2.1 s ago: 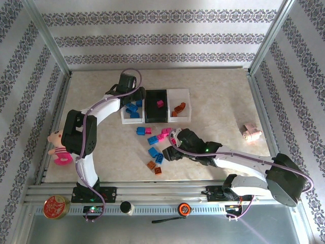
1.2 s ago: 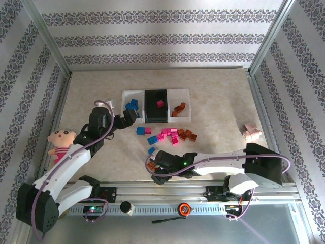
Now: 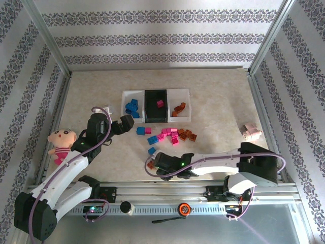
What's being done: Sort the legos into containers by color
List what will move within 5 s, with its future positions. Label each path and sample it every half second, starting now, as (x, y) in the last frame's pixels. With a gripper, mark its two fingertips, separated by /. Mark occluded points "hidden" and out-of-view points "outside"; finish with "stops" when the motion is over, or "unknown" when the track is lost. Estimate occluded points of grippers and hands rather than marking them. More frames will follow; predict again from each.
orange lego brick: (151, 165) (151, 165) (151, 165) (151, 165) (151, 165) hidden hidden hidden hidden (174, 105) (174, 105)
robot's left gripper: (117, 122)/(131, 118) (120, 127)/(135, 123) (129, 133)/(144, 132) (135, 143)/(150, 144) (140, 153)/(155, 157) (144, 163)/(155, 169) (148, 164)/(153, 166) (164, 131)/(169, 133) (180, 104)/(185, 105) (179, 95)/(190, 97) (143, 103)/(160, 105)
robot's right gripper: (161, 172)/(165, 167) (167, 137)/(173, 134) (153, 109)/(159, 108) (166, 102)/(172, 101) (171, 101)/(182, 100) (172, 110)/(184, 108) (176, 113)/(188, 112) (187, 121)/(199, 121) (190, 128)/(202, 128) (181, 136)/(192, 134) (159, 154)/(169, 148)

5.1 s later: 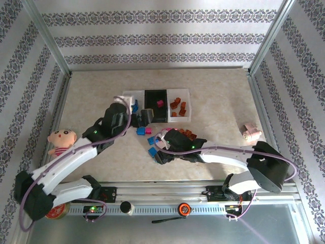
blue lego brick: (159, 158) hidden hidden hidden hidden hidden (134, 108) (134, 108) (134, 108) hidden (134, 108)
blue lego brick: (153, 152) (153, 152) (153, 152) (153, 152) (153, 152) (153, 152) (153, 152) hidden hidden hidden (127, 113)
robot's left gripper: (133, 109)/(150, 111) (112, 131)/(130, 131) (112, 133)/(130, 133) (109, 135)/(127, 133) (110, 138)/(128, 137) (117, 142)/(133, 141) (139, 147)/(154, 152) (149, 150)/(161, 156) (152, 151)/(159, 154) (133, 116)/(140, 116) (134, 99)/(140, 98)
robot's right gripper: (157, 156)/(166, 149) (157, 163)/(166, 154) (159, 160)/(164, 155) (142, 134)/(147, 129) (129, 105)/(136, 103) (126, 99)/(137, 96) (151, 108)/(163, 105) (166, 119)/(178, 116) (170, 121)/(183, 119) (172, 123)/(184, 122) (174, 128)/(186, 126)

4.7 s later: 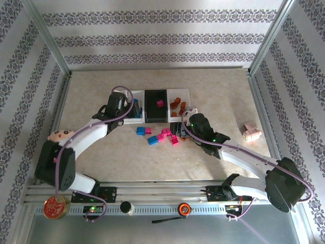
pink lego brick: (175, 142) (175, 142) hidden hidden hidden hidden hidden hidden (154, 108) stops
robot's left gripper: (130, 107)/(137, 107) (134, 96)/(144, 94) (131, 91)/(146, 88) (127, 125)/(141, 122) (125, 130)/(138, 127) (125, 131)/(138, 127) (125, 133)/(138, 130) (125, 136)/(139, 134) (145, 139)/(159, 144) (147, 138)/(159, 144) (151, 141)/(157, 144)
robot's right gripper: (172, 124)/(184, 122) (174, 130)/(186, 128) (174, 131)/(186, 129) (169, 144)/(180, 141) (172, 143)/(179, 141) (168, 137)/(173, 135) (152, 106)/(157, 105) (150, 101)/(161, 100) (161, 114)/(173, 112) (167, 114)/(179, 113) (170, 114)/(181, 113)

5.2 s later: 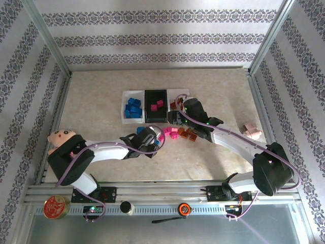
blue lego brick: (155, 142) (147, 120) (137, 103) (138, 102) hidden (138, 101) stops
orange lego brick: (193, 137) (193, 137) (193, 137) (193, 137) (193, 137) (193, 137) hidden hidden hidden hidden (173, 108)
robot's left gripper: (151, 145)/(156, 148) (140, 120)/(145, 121) (131, 103)/(135, 102) (131, 96)/(140, 94) (130, 107)/(145, 105) (130, 129)/(144, 127) (130, 128)/(144, 126) (129, 132)/(143, 130) (127, 134)/(142, 132) stops
robot's right gripper: (170, 114)/(182, 114) (172, 116)/(183, 116) (175, 121)/(186, 120) (178, 128)/(190, 128) (186, 129)/(198, 130) (190, 134)/(199, 136) (191, 137)/(200, 139) (189, 133)/(194, 133) (176, 105)/(180, 106) (173, 103)/(184, 104) (182, 130)/(193, 130)

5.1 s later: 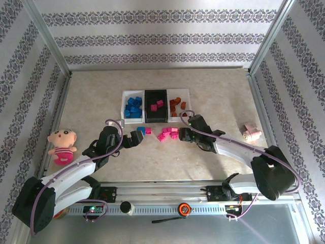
robot's left gripper: (128, 136)/(141, 134) (128, 136)/(142, 134) (128, 136)/(142, 134) (128, 137)/(142, 134) (129, 137)/(142, 135) (129, 137)/(142, 135) (129, 137)/(142, 135) (129, 137)/(142, 135) (129, 137)/(143, 135) (131, 137)/(144, 135) (143, 135)/(157, 137)
robot's right gripper: (182, 133)/(193, 134) (181, 135)/(192, 136) (185, 135)/(191, 136) (181, 129)/(185, 129) (176, 106)/(181, 107) (177, 106)/(188, 107) (189, 126)/(201, 128) (189, 127)/(199, 129) (191, 126)/(196, 127) (179, 106)/(183, 106) (173, 103)/(184, 104)

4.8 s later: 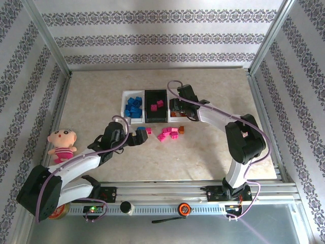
pink lego brick: (161, 137) hidden hidden hidden hidden hidden (160, 110) stops
robot's left gripper: (134, 135)/(147, 134) (157, 137)/(170, 144) (157, 137)/(167, 143) (161, 138)/(166, 142) (157, 131)/(161, 133) (156, 103)/(161, 104) (150, 101)/(163, 101) (137, 123)/(152, 123) (130, 133)/(145, 132) (126, 135)/(142, 134) (125, 135)/(140, 134)
robot's right gripper: (173, 104)/(183, 105) (178, 109)/(190, 110) (183, 111)/(195, 112) (183, 112)/(195, 113) (185, 116)/(197, 118) (186, 122)/(198, 123) (175, 137)/(186, 137) (170, 140)/(180, 139) (171, 137)/(177, 136) (173, 137)/(177, 136) (150, 108)/(154, 107)

